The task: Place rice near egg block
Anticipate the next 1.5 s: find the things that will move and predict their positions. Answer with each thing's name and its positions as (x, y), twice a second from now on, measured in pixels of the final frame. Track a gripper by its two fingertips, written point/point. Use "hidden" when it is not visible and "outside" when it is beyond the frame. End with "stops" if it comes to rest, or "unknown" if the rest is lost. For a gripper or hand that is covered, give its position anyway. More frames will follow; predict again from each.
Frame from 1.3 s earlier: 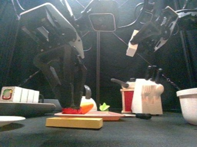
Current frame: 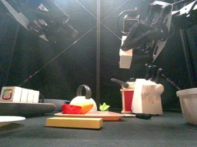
beige rice box: (126, 52) (122, 74) (120, 95) (123, 103)
left gripper: (67, 18)/(75, 34) (67, 20)/(74, 36) (67, 22)/(74, 38) (66, 23)/(73, 39)
right gripper: (123, 48)/(130, 57) (118, 67)/(127, 79) (124, 81)/(129, 93) (135, 84)/(134, 96)

